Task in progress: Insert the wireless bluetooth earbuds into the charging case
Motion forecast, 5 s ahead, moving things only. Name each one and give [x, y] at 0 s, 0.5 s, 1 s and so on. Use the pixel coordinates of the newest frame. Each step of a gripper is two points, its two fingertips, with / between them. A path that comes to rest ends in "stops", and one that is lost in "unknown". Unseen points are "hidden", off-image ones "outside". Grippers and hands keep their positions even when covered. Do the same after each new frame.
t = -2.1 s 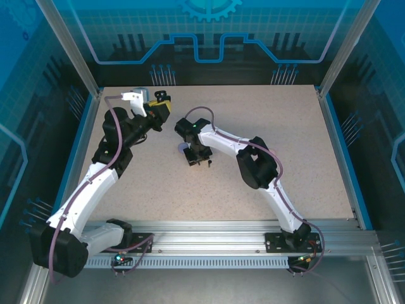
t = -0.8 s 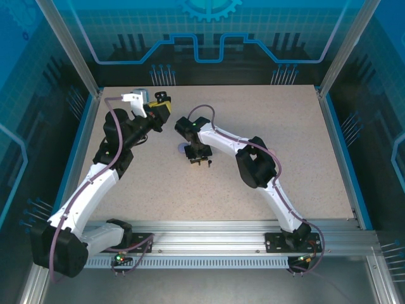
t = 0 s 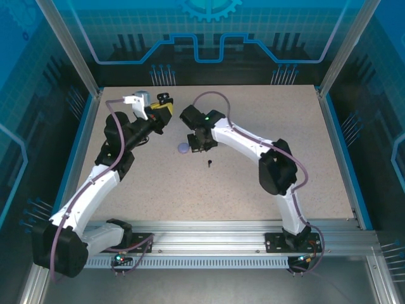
black charging case: [165, 99] [181, 108] [200, 117] [200, 112] [199, 107] [199, 106] [199, 106] [199, 106] [198, 105] [193, 103] [190, 101]
black earbud: [201, 150] hidden hidden hidden hidden hidden hidden hidden [195, 108] [191, 107] [187, 105]
robot's left gripper: [167, 104]/[170, 105] [182, 112]/[185, 114] [200, 120]/[203, 124] [202, 112]/[205, 117] [201, 111]/[204, 115] [201, 110]/[204, 114] [201, 110]/[204, 114] [200, 109]/[203, 113] [199, 108]/[202, 112] [194, 106]/[198, 110] [191, 104]/[195, 108]
robot's right gripper: [199, 148]/[201, 147] [210, 119]/[213, 118] [220, 96]/[223, 94] [206, 102]/[210, 100] [203, 103]/[206, 101] [199, 104]/[203, 102] [198, 106]/[201, 104] [191, 107]/[202, 101] [228, 87]/[246, 85] [227, 130]/[241, 135] [207, 153]/[219, 155]

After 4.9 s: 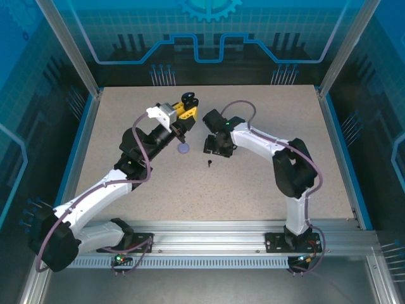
black earbud: [209, 163] [209, 163] [209, 163] [209, 163] [209, 163] [212, 153] [215, 143] hidden hidden hidden hidden
robot's left gripper: [191, 104]/[195, 107] [190, 105]/[194, 108] [190, 105]/[194, 108] [189, 105]/[193, 108] [189, 105]/[193, 108] [189, 105]/[193, 108] [189, 105]/[193, 109] [194, 110]/[197, 114] stops
robot's right gripper: [209, 151]/[221, 154] [205, 158]/[214, 159] [206, 162]/[214, 163] [207, 162]/[214, 162] [208, 161]/[211, 161] [211, 158]/[214, 158] [220, 123]/[224, 124] [225, 88]/[229, 89] [196, 94]/[200, 93] [197, 94]/[201, 93] [198, 97]/[202, 96]

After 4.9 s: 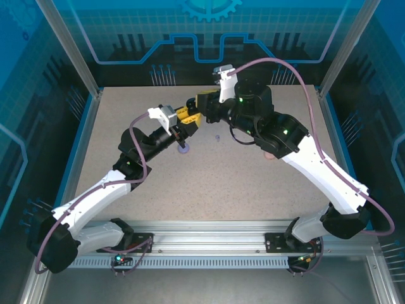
black charging case: [194, 106] [194, 107] [196, 108] [196, 108] [196, 109] [196, 109] [197, 110] [198, 111] stops
robot's left gripper: [196, 110]/[199, 114] [196, 110]/[200, 114] [197, 111]/[200, 115] [197, 112]/[200, 116] [197, 112]/[200, 116] [197, 112]/[200, 116] [199, 114]/[202, 118] [200, 114]/[202, 118] [200, 115]/[203, 119] stops

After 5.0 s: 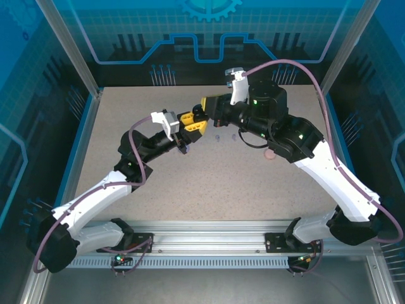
black charging case: [200, 113] [201, 113] [201, 113] [201, 113] [202, 114] [206, 115] [211, 116] [213, 121] [219, 125] [233, 144] [244, 154]
black earbud: [197, 115] [197, 116] [197, 116] [197, 116] [198, 116] [203, 117] [208, 118] hidden hidden hidden hidden
robot's left gripper: [203, 116]/[205, 121] [204, 117]/[206, 121] [203, 117]/[206, 121] [203, 117]/[206, 121] [203, 116]/[206, 121] [208, 118]/[210, 123] [211, 120]/[214, 124] [214, 123]/[217, 126] [218, 125]/[220, 127] [232, 150]/[235, 150] [244, 160]/[246, 158]
robot's right gripper: [205, 100]/[207, 99] [206, 105]/[207, 105] [205, 107]/[207, 106] [203, 110]/[207, 109] [206, 101]/[220, 98] [215, 80]/[219, 80] [204, 99]/[206, 99] [212, 111]/[213, 111] [246, 109]/[260, 113] [260, 125]/[273, 132] [259, 125]/[272, 131]

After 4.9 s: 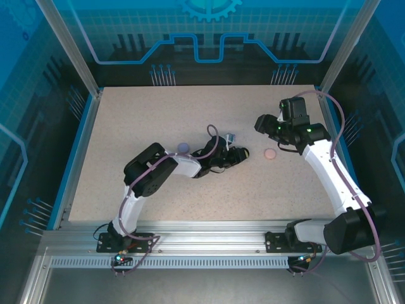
robot's left gripper: [244, 157]/[246, 156] [243, 161]/[250, 156] [221, 156]/[234, 149] [186, 134]/[203, 127] [147, 131]/[163, 118] [135, 132]/[148, 118] [136, 136]/[149, 121] [137, 135]/[149, 120] [138, 134]/[148, 118] [139, 135]/[149, 119] [143, 136]/[153, 121]
robot's right gripper: [259, 125]/[272, 131] [259, 125]/[272, 131] [257, 123]/[270, 130] [231, 129]/[248, 134] [193, 133]/[212, 134] [177, 147]/[194, 144] [177, 149]/[192, 145] [177, 150]/[190, 146] [177, 151]/[190, 146] [178, 150]/[187, 147] [185, 141]/[194, 140]

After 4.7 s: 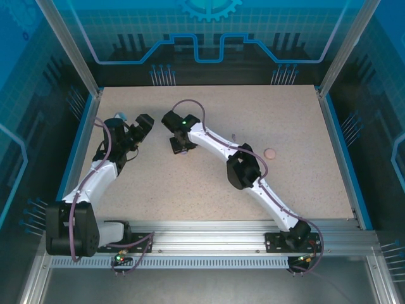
purple charging case: [183, 149] [194, 145] [205, 140] [214, 136] [212, 136] [211, 135] [210, 134] [210, 133] [207, 135] stops
robot's left gripper: [140, 135]/[150, 119] [154, 140]/[165, 127] [188, 145]/[198, 137] [202, 143]/[209, 139] [207, 140]/[213, 137] [209, 137]/[213, 135] [210, 134]/[211, 133] [209, 135]/[211, 134] [203, 136]/[205, 136] stops
robot's right gripper: [178, 150]/[187, 147] [194, 129]/[204, 130] [214, 130]/[221, 137] [211, 132]/[217, 139] [210, 131]/[216, 139] [208, 129]/[214, 137] [208, 128]/[214, 136] [210, 124]/[219, 137] [229, 126]/[241, 135] [217, 131]/[227, 133] [209, 134]/[218, 135]

